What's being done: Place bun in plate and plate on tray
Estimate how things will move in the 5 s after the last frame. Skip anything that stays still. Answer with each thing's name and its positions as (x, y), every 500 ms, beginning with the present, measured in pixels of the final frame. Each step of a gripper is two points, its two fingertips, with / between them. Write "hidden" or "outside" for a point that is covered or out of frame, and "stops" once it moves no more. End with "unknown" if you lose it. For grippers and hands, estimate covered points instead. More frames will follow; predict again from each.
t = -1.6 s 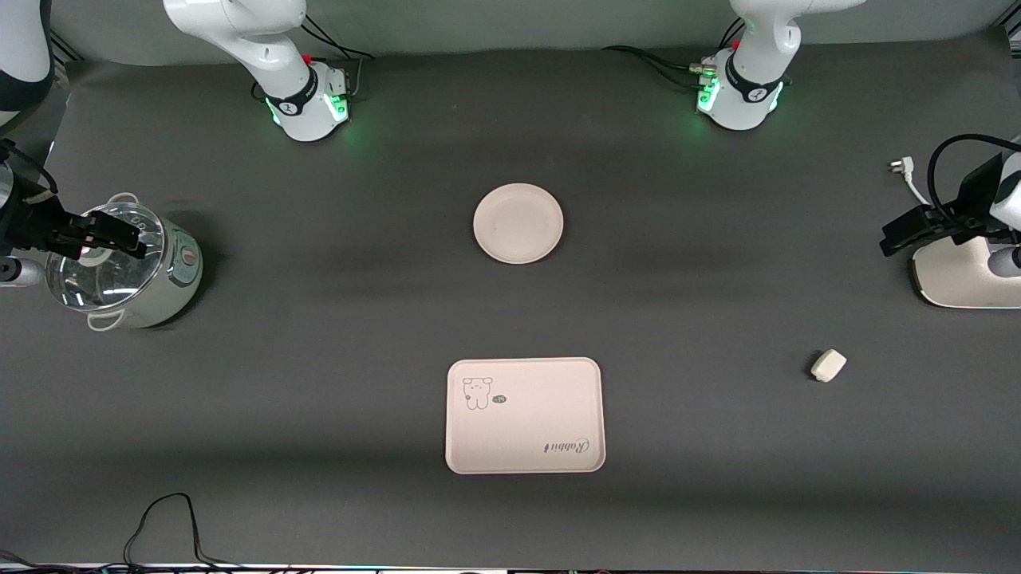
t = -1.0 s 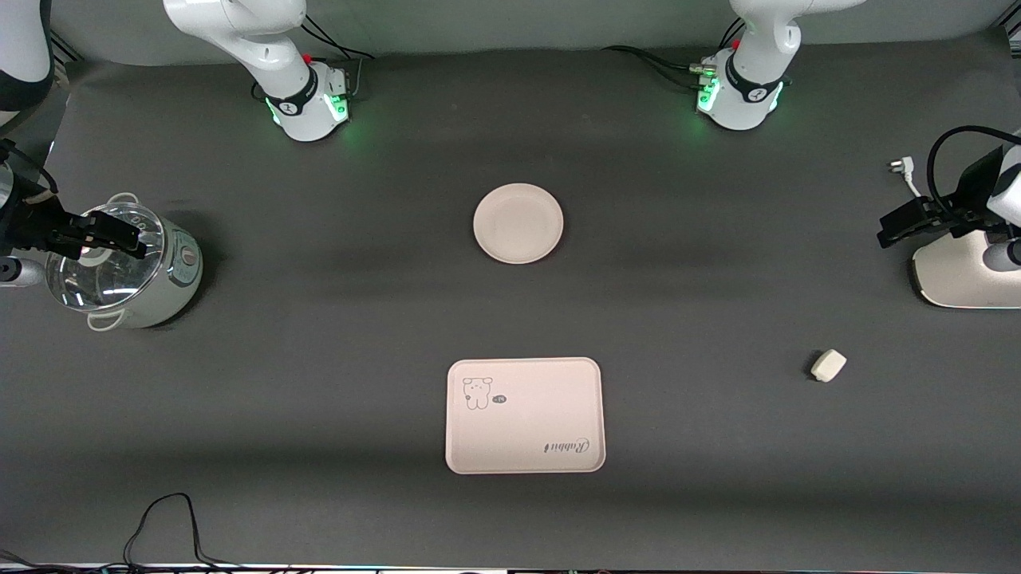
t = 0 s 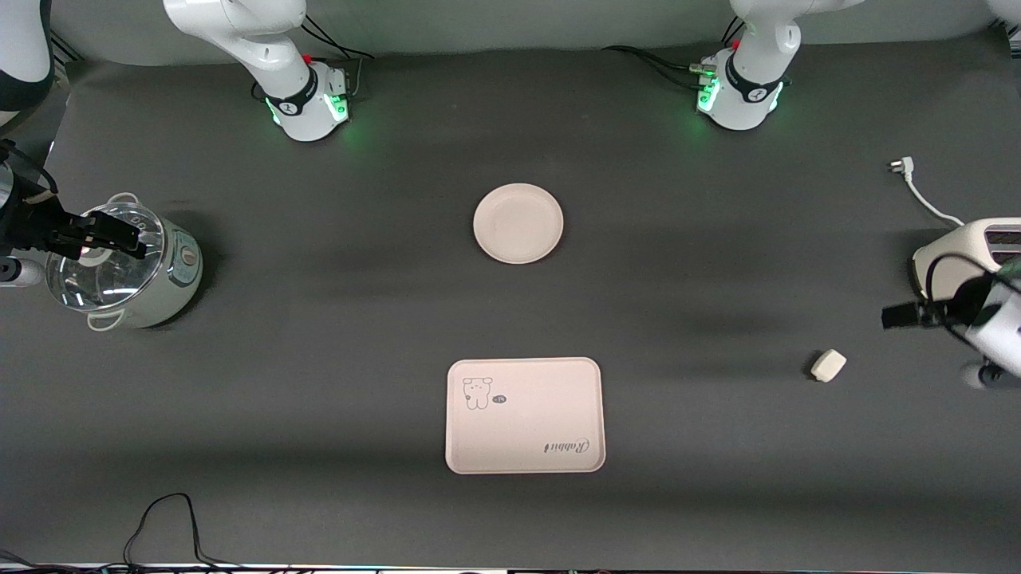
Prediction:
white bun: (828, 365) (828, 365) (828, 365) (828, 365) (826, 365) (867, 337) (904, 280) (824, 247) hidden hidden hidden
robot's left gripper: (887, 320)/(952, 317) (847, 358)/(901, 357) (818, 364)/(864, 362) (806, 365)/(849, 363) (815, 365)/(833, 365) (852, 347)/(863, 346) (926, 262)/(940, 261) (820, 247)/(834, 245) (627, 240)/(641, 237) (555, 238)/(567, 235) (532, 241)/(542, 236)

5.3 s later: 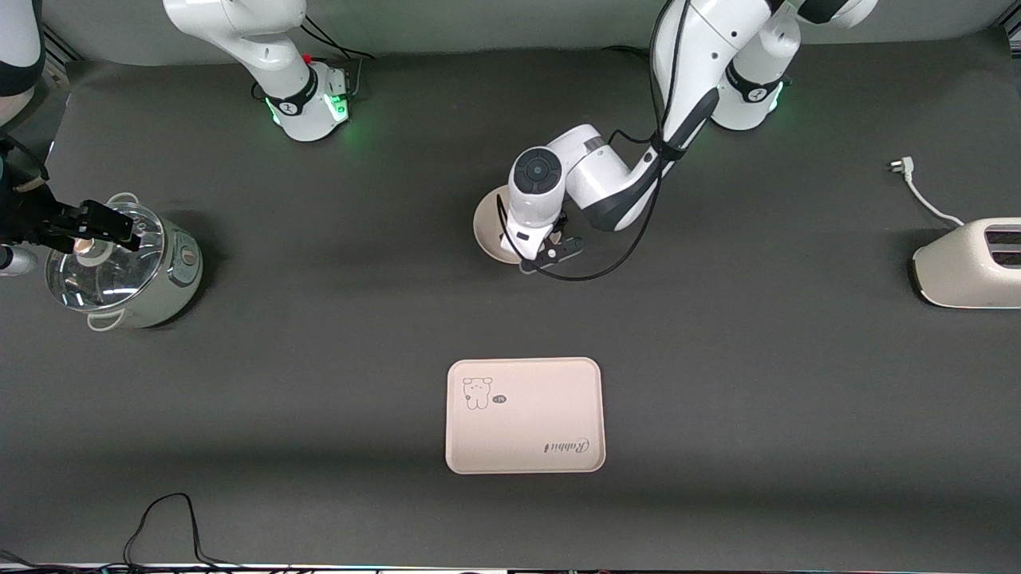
robot's left gripper: (523, 244)/(539, 237) (525, 250)/(564, 232) (643, 286)/(690, 262) (761, 318)/(813, 295) (821, 291)/(880, 271) (866, 271)/(931, 254) (875, 264)/(936, 246) (880, 263)/(943, 245) (879, 264)/(942, 247) stops
robot's right gripper: (75, 248)/(136, 246) (76, 247)/(137, 245) (136, 238)/(197, 231) (274, 198)/(333, 190) (405, 154)/(462, 147) (424, 144)/(477, 136) (428, 181)/(475, 174) (442, 216)/(484, 209) (451, 238)/(489, 232) (453, 237)/(490, 231) (459, 235)/(490, 230)

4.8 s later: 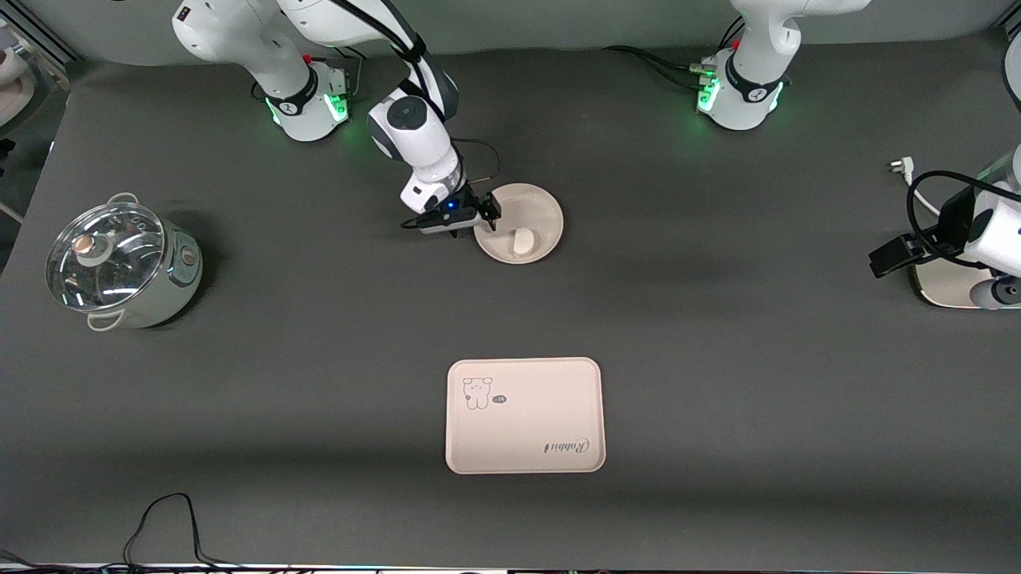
white bun: (523, 242) (523, 242) (517, 255) (512, 264) (520, 273) (536, 339) (535, 409) (532, 425) stops
round pale pink plate: (518, 223) (518, 223) (514, 235) (512, 243) (522, 250) (538, 312) (538, 381) (535, 400) stops
robot's left gripper: (877, 271)/(942, 253) (882, 275)/(947, 258) (886, 279)/(952, 261) (885, 286)/(950, 269) (883, 291)/(948, 274) (873, 297)/(937, 280) (867, 302)/(930, 286) (860, 304)/(923, 289) (859, 305)/(922, 289) (830, 293)/(894, 280) (832, 261)/(896, 249)
robot's right gripper: (456, 234)/(492, 228) (470, 236)/(483, 234) (478, 236)/(479, 235) (462, 245)/(464, 244) (467, 239)/(469, 239) (488, 315)/(490, 315) (486, 380)/(488, 380) (486, 393)/(488, 394) (484, 394)/(491, 395) (468, 381)/(506, 388) (372, 329)/(421, 337)

